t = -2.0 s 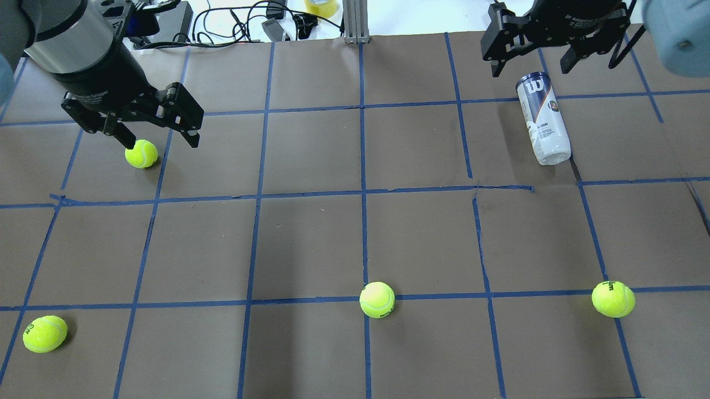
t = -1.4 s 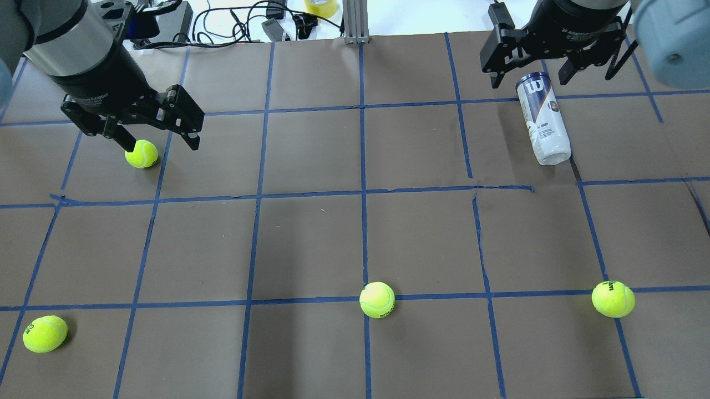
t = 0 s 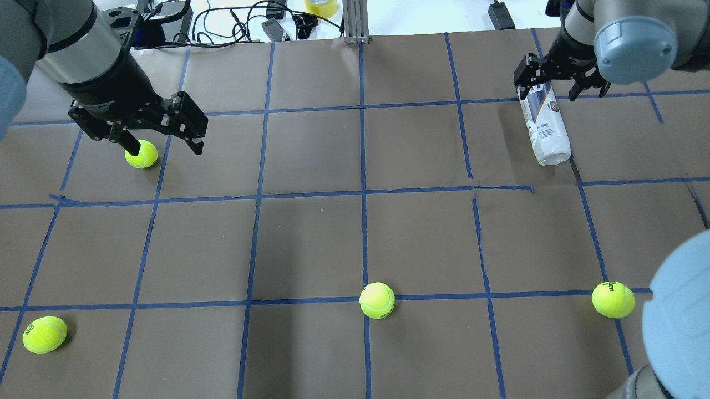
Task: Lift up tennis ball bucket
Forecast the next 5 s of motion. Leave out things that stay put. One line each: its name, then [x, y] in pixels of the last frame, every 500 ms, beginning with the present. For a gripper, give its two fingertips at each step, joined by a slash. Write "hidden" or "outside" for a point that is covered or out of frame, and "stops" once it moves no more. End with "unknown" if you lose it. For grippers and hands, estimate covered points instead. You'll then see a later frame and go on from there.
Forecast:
white and blue tennis ball can: [544, 119] [543, 119] [543, 119] [543, 119] [545, 119] [529, 115] [497, 108] [465, 100] [426, 105] [388, 122] [372, 135]
robot's left gripper: [141, 151]/[199, 150] [137, 151]/[196, 150] [127, 153]/[187, 153] [124, 154]/[184, 155] [126, 155]/[186, 156] [130, 159]/[189, 159] [129, 160]/[188, 160] [123, 156]/[183, 157] [109, 154]/[169, 153] [90, 152]/[149, 152] [70, 153]/[130, 152]
robot's right gripper: [524, 94]/[569, 96] [521, 109]/[559, 109] [520, 120]/[557, 118] [522, 121]/[558, 117] [528, 128]/[561, 121] [532, 126]/[556, 121] [526, 114]/[551, 109] [465, 108]/[492, 103] [408, 112]/[437, 109] [372, 135]/[399, 128] [362, 149]/[384, 136]

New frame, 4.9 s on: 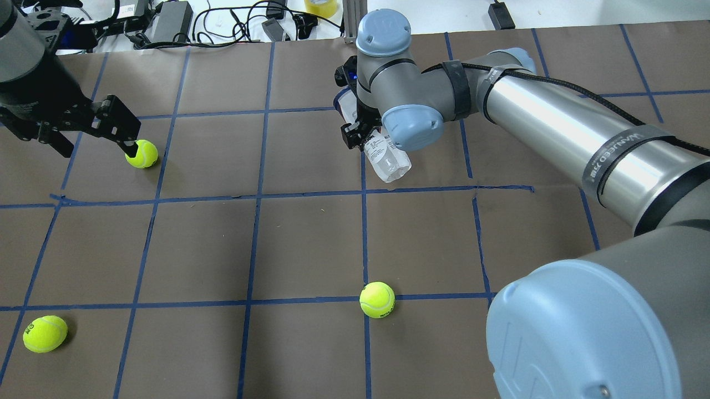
white and blue tennis ball can: [373, 134] [364, 139] [337, 150] [317, 161] [307, 167] [306, 172] [304, 177] [302, 183] [301, 187] [301, 190] [301, 196]
robot's left gripper: [73, 153]/[133, 153] [61, 152]/[121, 151] [35, 156]/[95, 154] [35, 158]/[94, 155] [35, 159]/[94, 155] [35, 159]/[94, 155] [36, 160]/[95, 157] [37, 161]/[95, 158] [37, 162]/[96, 159] [45, 161]/[102, 156] [105, 156]/[151, 142]
robot's right gripper: [362, 147]/[385, 136] [359, 153]/[375, 135] [340, 164]/[352, 142] [320, 176]/[329, 152] [311, 183]/[318, 157] [313, 187]/[316, 160] [310, 190]/[312, 161] [310, 201]/[312, 166] [307, 199]/[310, 163] [318, 176]/[322, 139] [386, 125]/[400, 92]

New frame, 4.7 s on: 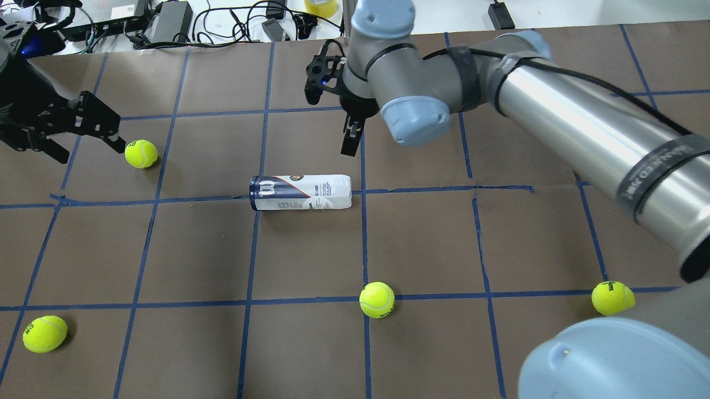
robot's left gripper: [71, 159]/[123, 149] [137, 162]/[177, 145] [173, 174]/[209, 157] [196, 171]/[226, 154] [218, 178]/[244, 161] [240, 191]/[264, 175] [250, 201]/[275, 187] [252, 203]/[276, 189] [252, 198]/[277, 184] [258, 199]/[281, 186] [264, 199]/[281, 189]
robot's right gripper: [350, 150]/[359, 114] [408, 116]/[427, 84] [429, 112]/[462, 85] [452, 116]/[498, 95] [477, 121]/[536, 109] [487, 123]/[548, 114] [488, 117]/[550, 113] [492, 121]/[555, 116] [499, 120]/[562, 114] [510, 108]/[576, 100] [507, 107]/[571, 100]

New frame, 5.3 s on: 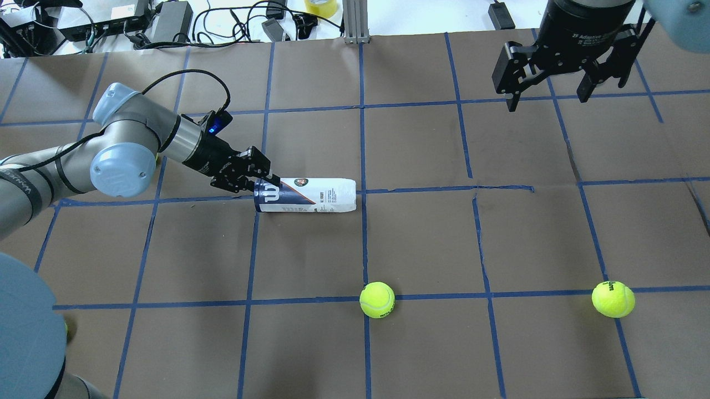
white and blue tennis ball can: [305, 195] [308, 194] [306, 189] [303, 175] [302, 165] [282, 152] [271, 140] [264, 126] [273, 119] [279, 114] [283, 117]
robot's left gripper: [264, 191]/[278, 183] [267, 189]/[270, 187] [264, 182]/[267, 180] [263, 162]/[264, 161] [267, 145]/[268, 144] [265, 120]/[266, 119] [257, 106]/[258, 105] [259, 90]/[260, 90] [271, 87]/[272, 87] [281, 82]/[282, 82] [284, 87]/[285, 87]
robot's right gripper: [513, 107]/[578, 99] [505, 117]/[569, 111] [494, 117]/[557, 114] [493, 116]/[555, 116] [493, 100]/[555, 102] [506, 98]/[570, 98] [496, 95]/[560, 97] [485, 95]/[547, 100] [486, 100]/[548, 104] [498, 100]/[562, 102] [496, 98]/[559, 100]

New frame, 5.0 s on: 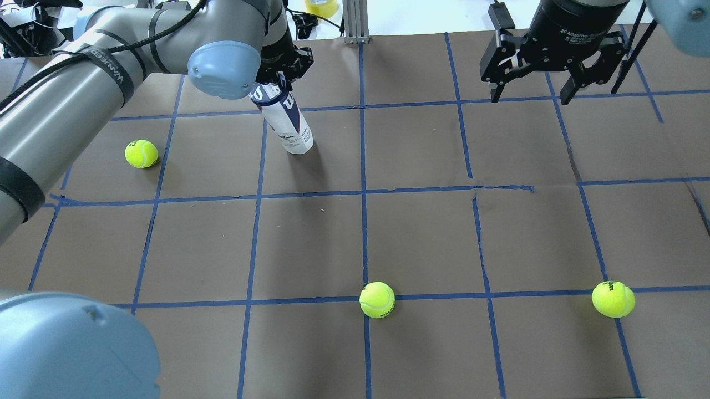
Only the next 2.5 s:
robot's left gripper: [284, 87]/[285, 87] [275, 86]/[301, 80] [252, 85]/[299, 75] [212, 90]/[265, 80] [162, 94]/[217, 87] [132, 113]/[189, 108]
robot's right gripper: [496, 98]/[559, 100] [494, 88]/[557, 89] [486, 86]/[548, 87] stops

